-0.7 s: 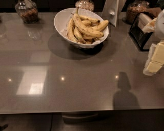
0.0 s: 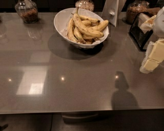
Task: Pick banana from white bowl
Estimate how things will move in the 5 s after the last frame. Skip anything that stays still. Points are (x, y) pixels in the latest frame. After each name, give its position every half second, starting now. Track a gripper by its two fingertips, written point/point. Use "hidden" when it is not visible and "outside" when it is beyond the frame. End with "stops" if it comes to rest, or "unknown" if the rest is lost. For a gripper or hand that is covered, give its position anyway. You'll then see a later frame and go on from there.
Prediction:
robot gripper: (143, 70)/(141, 27) (124, 60)/(124, 20) (108, 51)/(111, 15) (101, 44)/(106, 10) (87, 39)/(95, 10) (87, 39)/(96, 9) (85, 38)/(93, 10) (82, 36)/(89, 12) (81, 35)/(87, 15) (81, 35)/(86, 19) (82, 37)/(87, 22)

